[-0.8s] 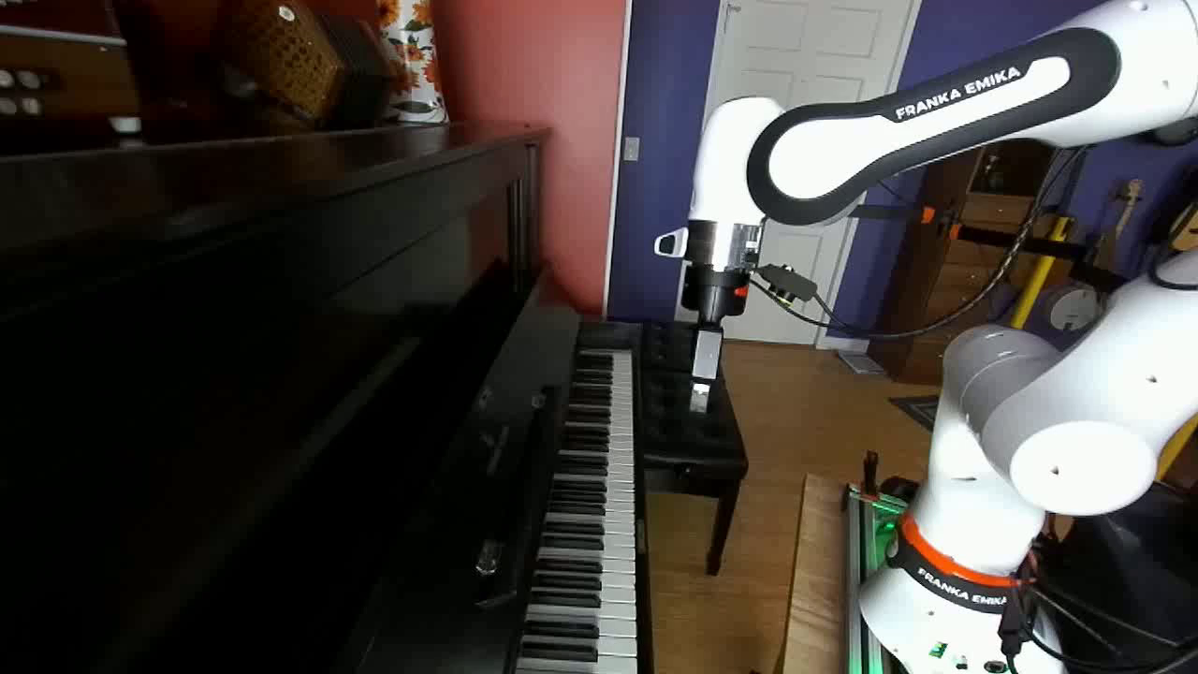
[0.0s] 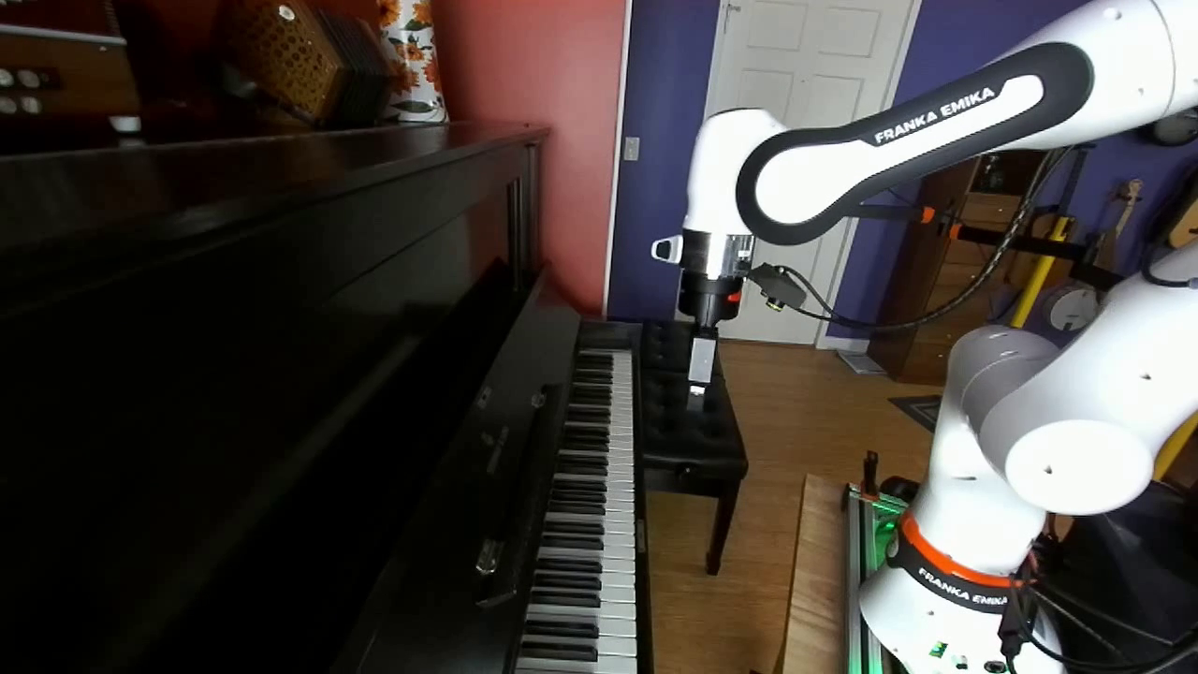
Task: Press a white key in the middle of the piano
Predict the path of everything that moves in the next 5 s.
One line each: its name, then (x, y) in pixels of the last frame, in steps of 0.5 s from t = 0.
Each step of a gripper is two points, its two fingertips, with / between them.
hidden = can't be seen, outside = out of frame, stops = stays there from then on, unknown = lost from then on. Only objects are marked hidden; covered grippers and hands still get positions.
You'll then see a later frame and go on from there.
gripper: (695, 386)/(693, 411) (667, 396)/(670, 427) (658, 403)/(661, 433) (655, 401)/(663, 430) (648, 411)/(657, 429) (642, 427)/(643, 429) (633, 430)/(633, 430) stops

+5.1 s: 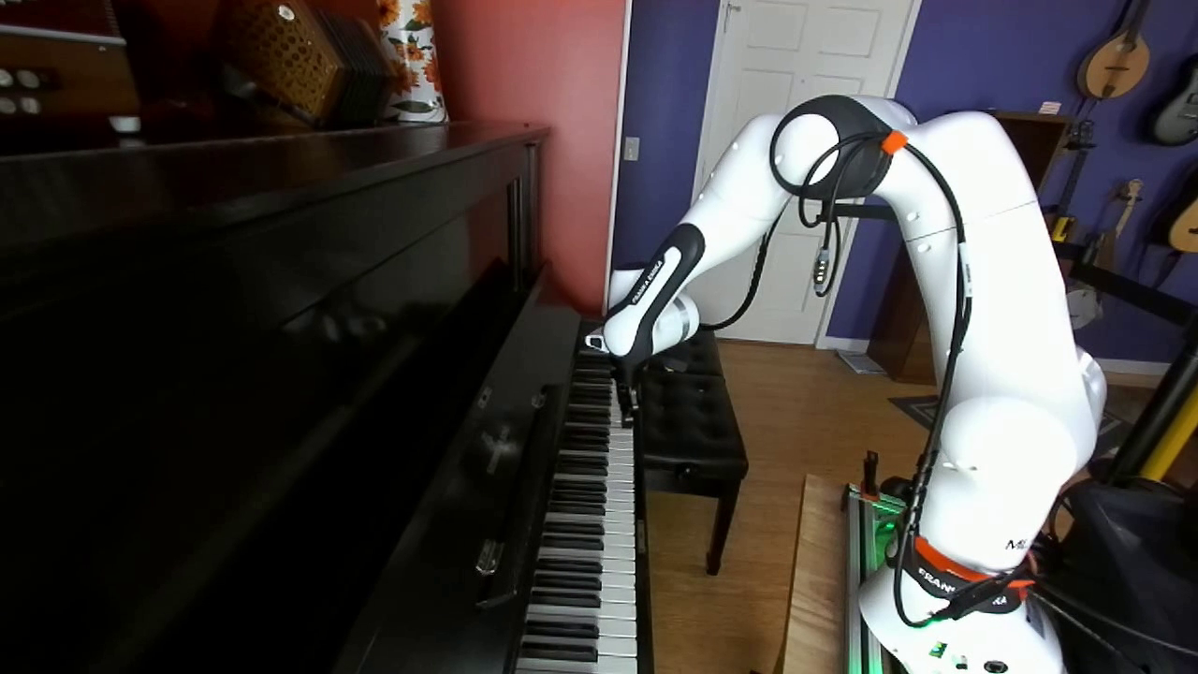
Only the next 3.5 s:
gripper: (626, 430)/(626, 430) (627, 433)/(627, 433) (627, 433)/(627, 433) (626, 431)/(626, 432) (622, 422)/(623, 422) (618, 406)/(622, 414) (617, 381)/(626, 403) (624, 353)/(632, 380)

